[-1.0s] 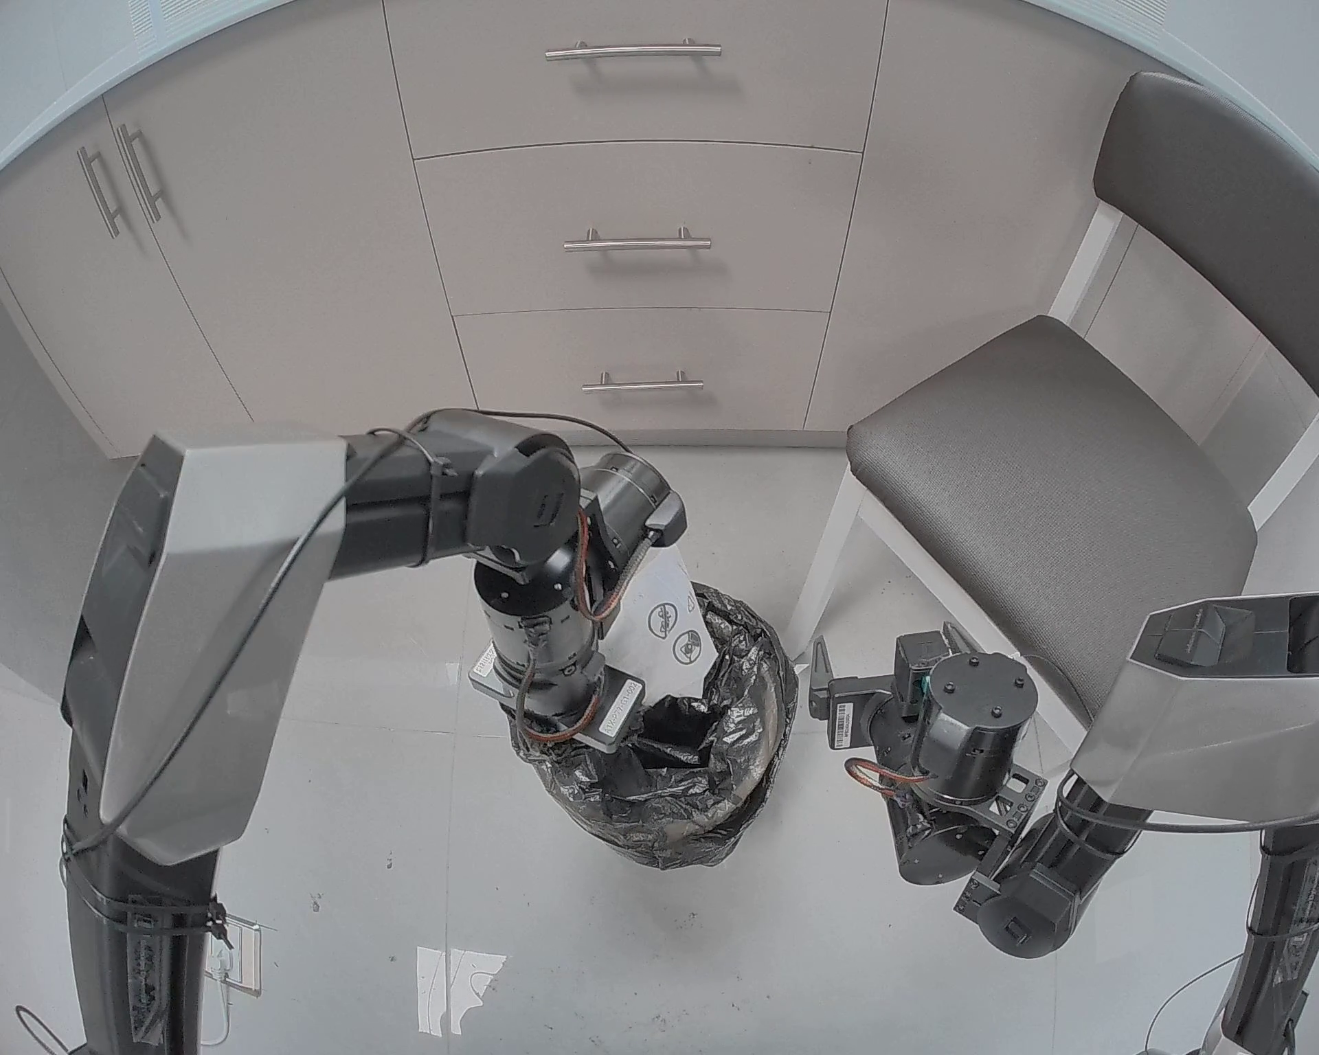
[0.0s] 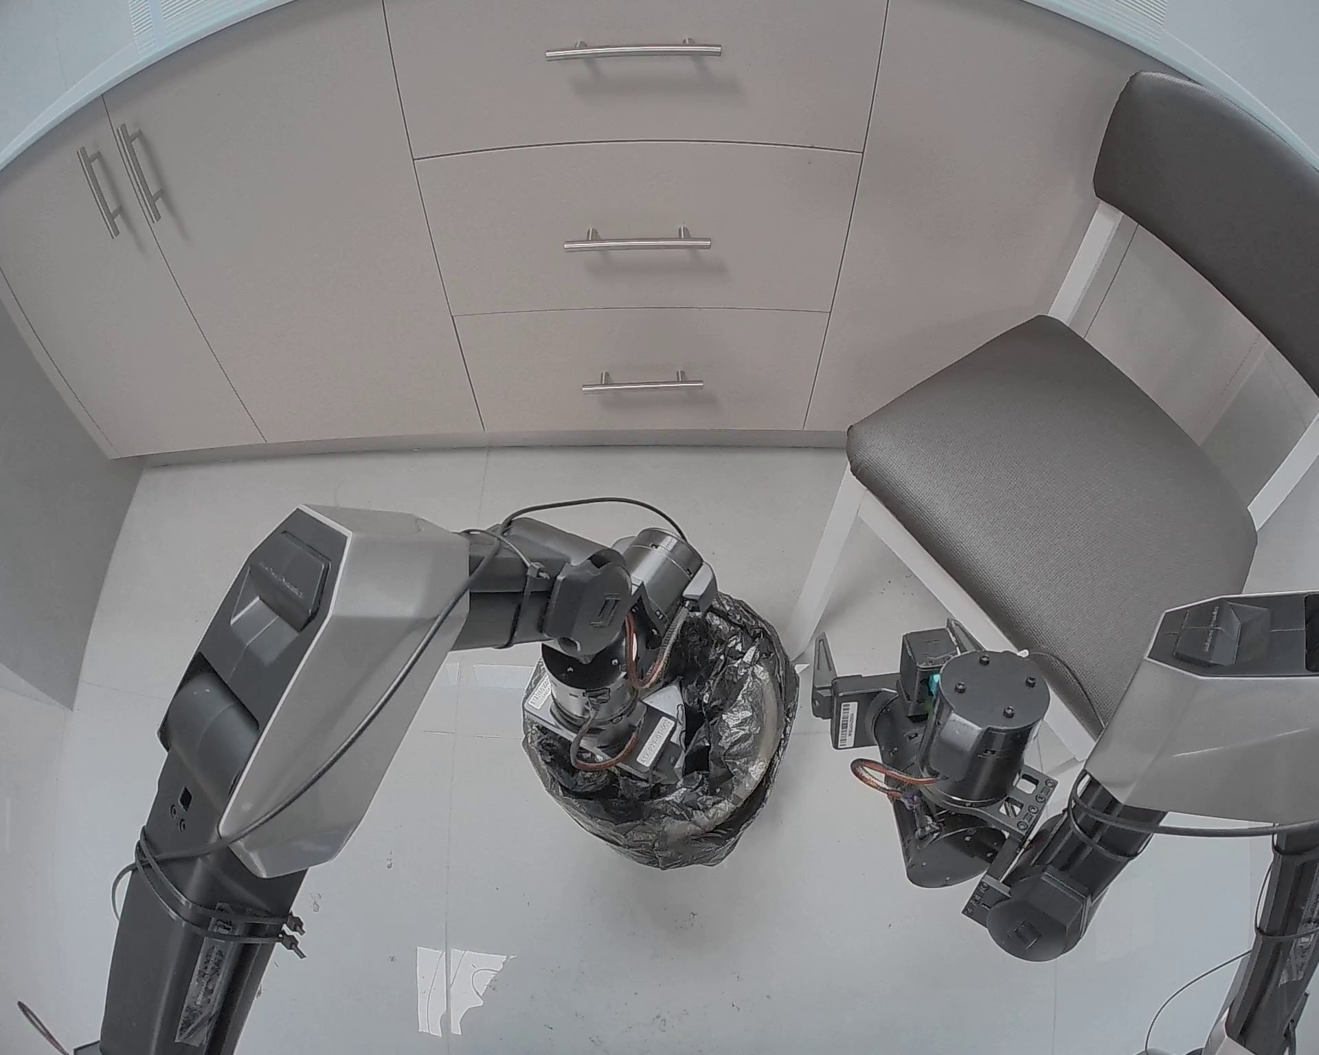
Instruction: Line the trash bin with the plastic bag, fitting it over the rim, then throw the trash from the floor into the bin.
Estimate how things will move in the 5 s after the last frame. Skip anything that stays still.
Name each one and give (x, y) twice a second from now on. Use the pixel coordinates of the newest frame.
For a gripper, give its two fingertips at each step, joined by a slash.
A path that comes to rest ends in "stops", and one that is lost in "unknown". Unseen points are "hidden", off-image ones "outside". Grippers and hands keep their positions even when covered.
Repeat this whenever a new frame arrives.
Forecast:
white paper wrapper: (649, 697) (657, 723) (657, 723) (657, 723) (657, 723) (657, 723) (657, 723) (661, 723) stops
robot's left gripper: (560, 724)/(653, 774) (512, 656)/(617, 689) (414, 558)/(537, 576) (367, 556)/(491, 563) (358, 557)/(481, 562) (348, 564)/(471, 572) (353, 576)/(475, 585) (367, 608)/(483, 621) (371, 628)/(484, 640) (376, 638)/(488, 651) (394, 594)/(519, 625)
robot's right gripper: (828, 631)/(948, 619) (783, 660)/(908, 637) (631, 759)/(753, 710) (582, 757)/(691, 715) (628, 684)/(730, 655) (667, 637)/(770, 614) (627, 722)/(725, 689) (650, 731)/(745, 698) (677, 719)/(770, 689) (634, 709)/(736, 676) (650, 612)/(790, 563)

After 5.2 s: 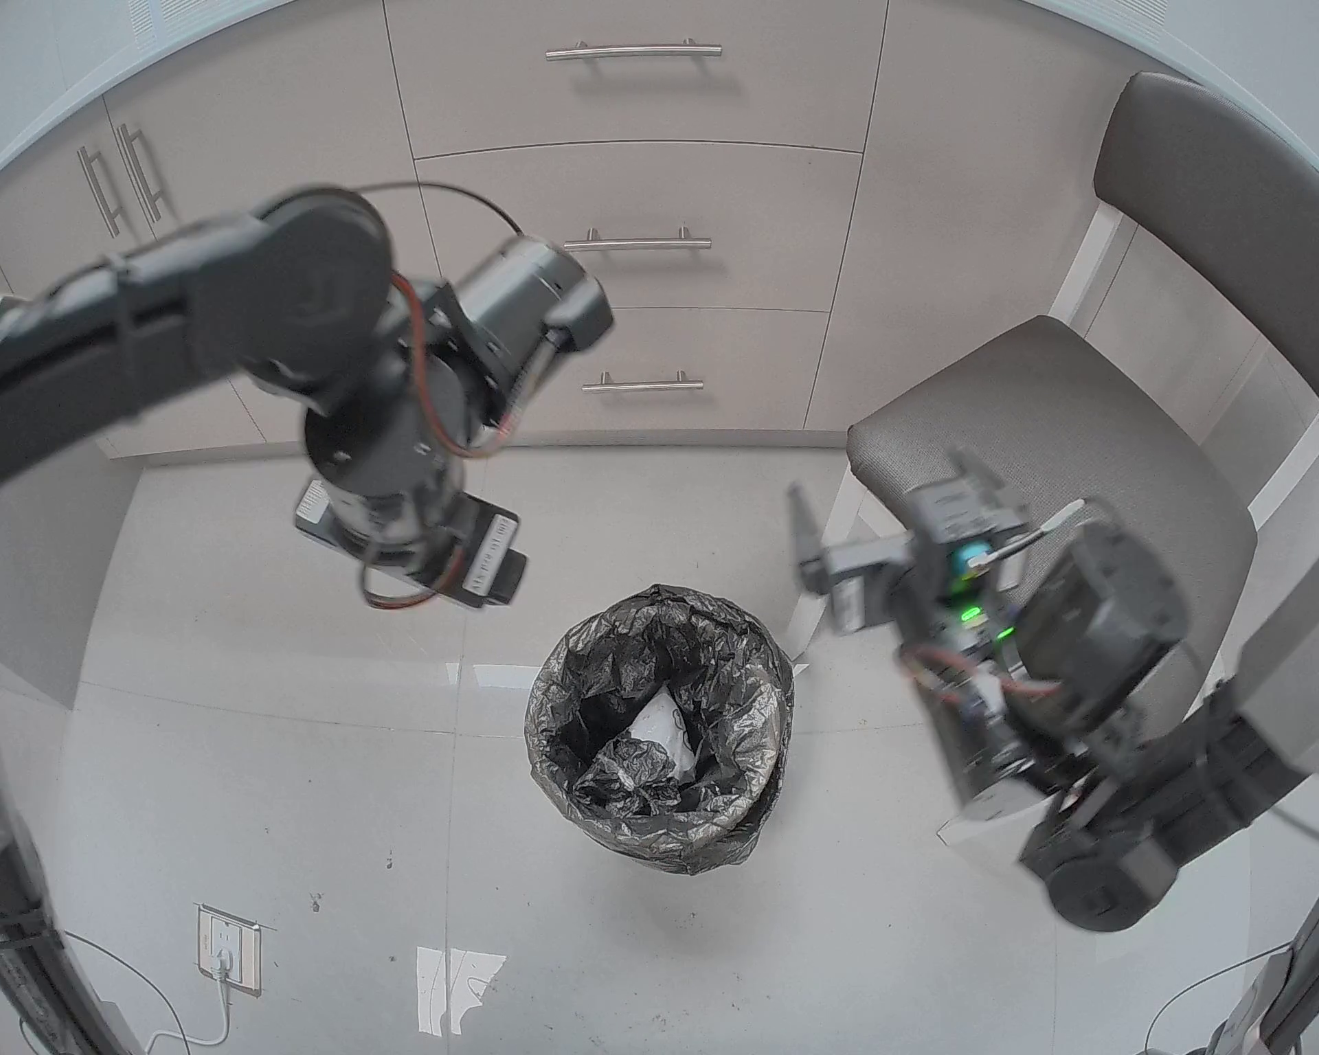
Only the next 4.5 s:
robot's left gripper: (348, 533)/(483, 594) outside/(24, 520) outside outside outside/(65, 875) (63, 887)/(159, 939) stops
robot's right gripper: (810, 474)/(960, 443) (1275, 320)/outside outside outside outside outside outside outside (1250, 878)/(1317, 842) (1236, 892)/(1306, 844)

